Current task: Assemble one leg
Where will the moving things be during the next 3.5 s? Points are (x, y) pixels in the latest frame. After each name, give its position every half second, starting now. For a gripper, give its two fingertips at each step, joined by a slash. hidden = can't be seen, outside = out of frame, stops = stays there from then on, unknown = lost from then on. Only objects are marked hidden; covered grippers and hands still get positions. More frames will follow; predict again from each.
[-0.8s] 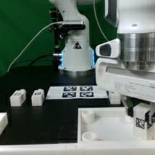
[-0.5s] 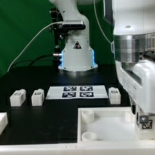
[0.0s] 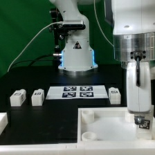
gripper: (140, 114)/(140, 120) (138, 111)/outside (132, 113)/outside (130, 116)/outside (139, 116)/(152, 119) (144, 116)/(148, 122) (146, 115)/(146, 124) (138, 115)/outside

